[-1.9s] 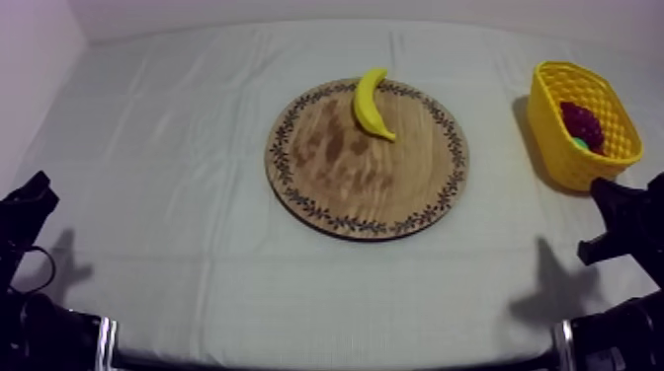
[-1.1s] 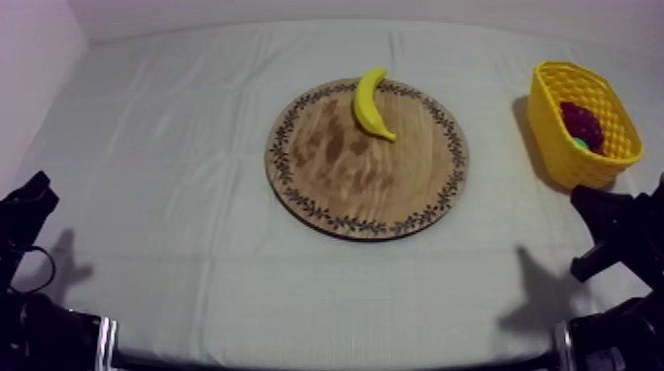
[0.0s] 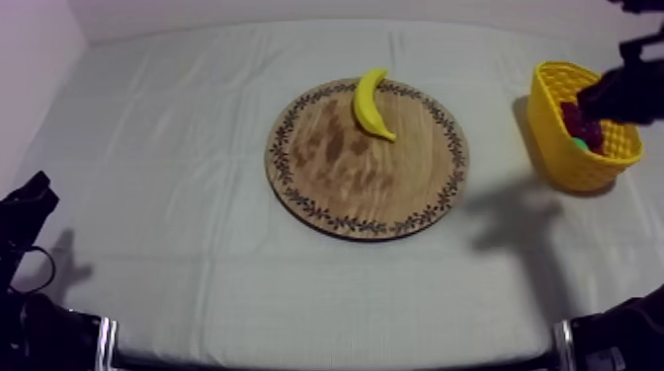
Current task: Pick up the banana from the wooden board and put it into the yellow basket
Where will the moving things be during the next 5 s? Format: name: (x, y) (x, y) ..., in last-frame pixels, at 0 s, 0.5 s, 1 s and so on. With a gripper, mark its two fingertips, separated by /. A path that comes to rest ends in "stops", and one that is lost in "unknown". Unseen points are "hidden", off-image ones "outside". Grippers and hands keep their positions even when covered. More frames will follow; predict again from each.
yellow banana: (368, 106) (368, 106) (368, 106) (368, 106) (368, 106) (368, 106) (368, 106) (368, 106) (368, 106) (369, 106) (379, 83)
robot's right gripper: (589, 97)/(589, 97) (514, 17)/(514, 17) outside (396, 2)/(397, 2) (377, 14)/(433, 4) (371, 11)/(439, 2) (355, 79)/(418, 66) (335, 95)/(393, 85) (335, 96)/(387, 88) (351, 100)/(375, 96) (357, 83)/(381, 79)

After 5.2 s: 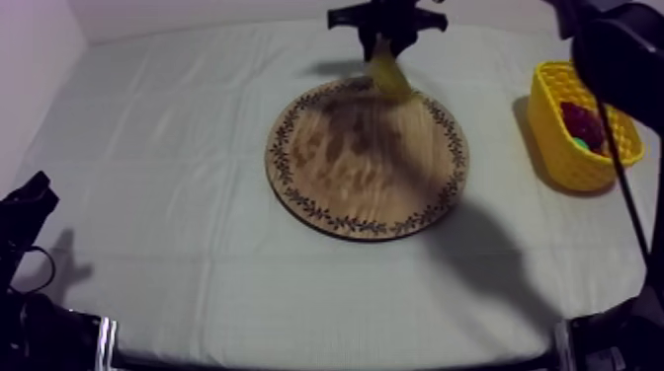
yellow banana: (386, 67) (456, 59) (526, 50) (572, 71) (612, 98) (595, 111) (575, 121) (572, 130) stops
robot's right gripper: (366, 54)/(391, 50) (398, 3)/(427, 0) (494, 22)/(520, 21) (586, 64)/(609, 65) (605, 82)/(627, 84) (568, 101)/(590, 101) (540, 108)/(589, 109) (550, 93)/(603, 97) (577, 93)/(619, 97) (608, 147)/(627, 149) (619, 185)/(620, 185)

